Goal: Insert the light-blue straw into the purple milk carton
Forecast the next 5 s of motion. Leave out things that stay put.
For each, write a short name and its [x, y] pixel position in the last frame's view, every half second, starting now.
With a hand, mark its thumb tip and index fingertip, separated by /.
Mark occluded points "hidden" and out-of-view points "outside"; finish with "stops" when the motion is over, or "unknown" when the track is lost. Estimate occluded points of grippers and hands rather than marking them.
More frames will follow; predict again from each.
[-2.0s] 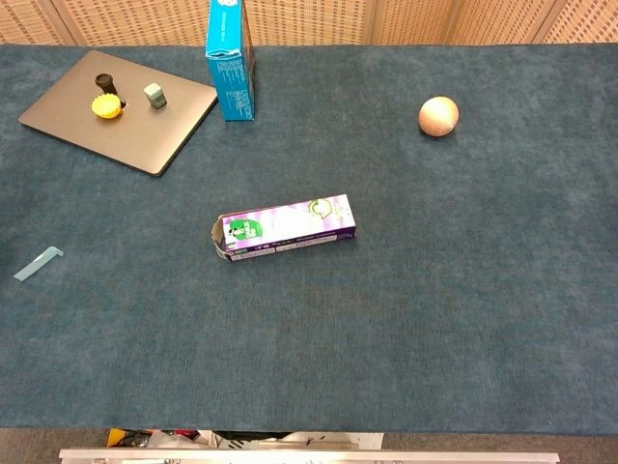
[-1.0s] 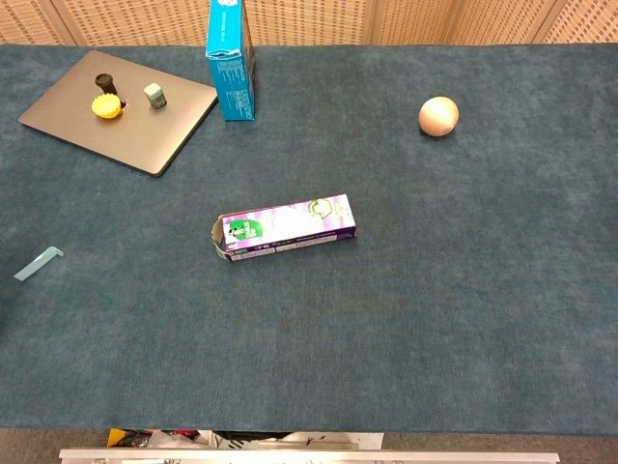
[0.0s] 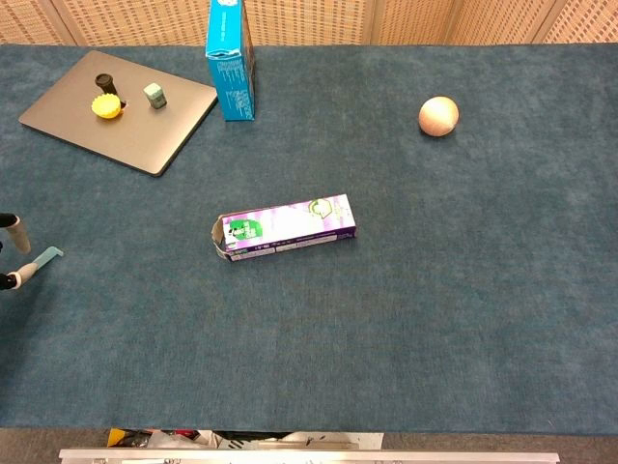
light-blue strip: [39, 263] [39, 263] [39, 263] [39, 263] [39, 263] [39, 263] [51, 251] [107, 222] [181, 223] [227, 234] [241, 229]
left robot hand: [35, 266]/[26, 250] [34, 272]/[27, 256] [35, 272]/[26, 257] [38, 275]/[27, 263] [38, 270]/[28, 263] [35, 270]/[28, 264] [46, 258]/[41, 252] [100, 227]/[98, 220] [172, 227]/[172, 219] [220, 237]/[217, 230] [237, 232]/[231, 226]

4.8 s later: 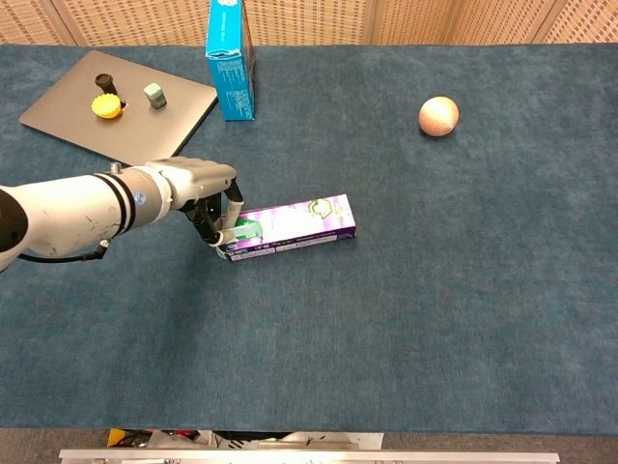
light-blue strip: [238, 231] [246, 225] [250, 222] [253, 220] [254, 219] [263, 212] [267, 214] stops
left robot hand: [233, 234]/[228, 227] [242, 230]/[235, 223] [250, 226]/[242, 219] [253, 224]/[247, 216] [254, 227]/[250, 214] [259, 227]/[265, 206] [264, 223]/[278, 197] [222, 184]/[244, 151] [113, 137]/[138, 86] [19, 169]/[37, 115] outside
right robot hand: outside outside outside outside outside outside outside outside [606, 117]/[567, 72] [481, 130]/[421, 117] [376, 158]/[325, 162]

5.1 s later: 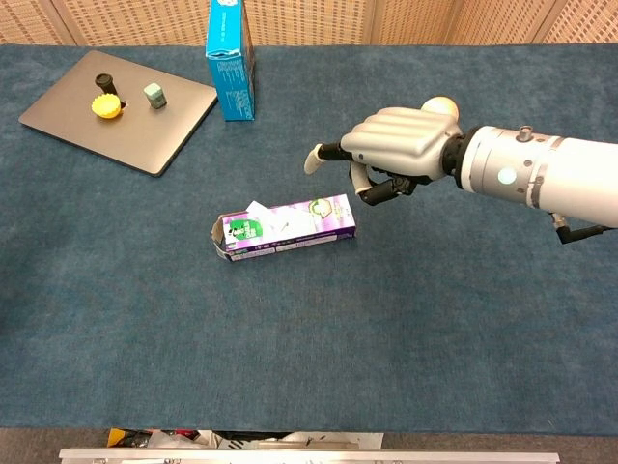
right robot hand: [356, 164]/[308, 171] [320, 187]/[267, 177] [313, 197]/[283, 210] [305, 201]/[284, 220] [299, 199]/[281, 218] [303, 206]/[284, 226] [306, 213]/[289, 233] [310, 216]/[291, 235] [309, 217]/[290, 237] [310, 213]/[292, 233] [306, 211]/[288, 231]

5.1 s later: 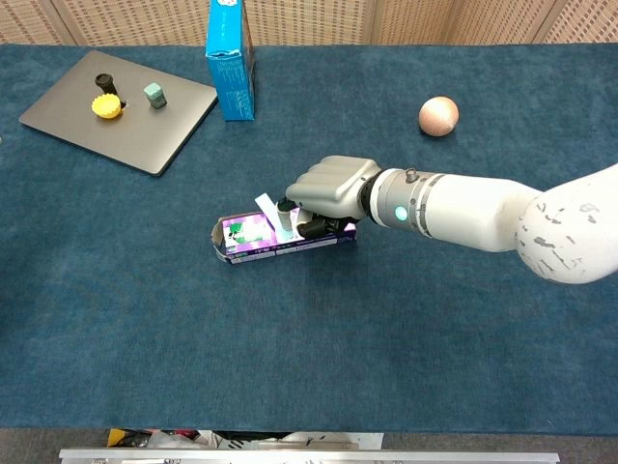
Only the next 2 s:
right robot hand: [305, 211]/[288, 230] [301, 214]/[283, 233] [296, 214]/[277, 231] [291, 218]/[272, 235] [295, 207]/[274, 224]

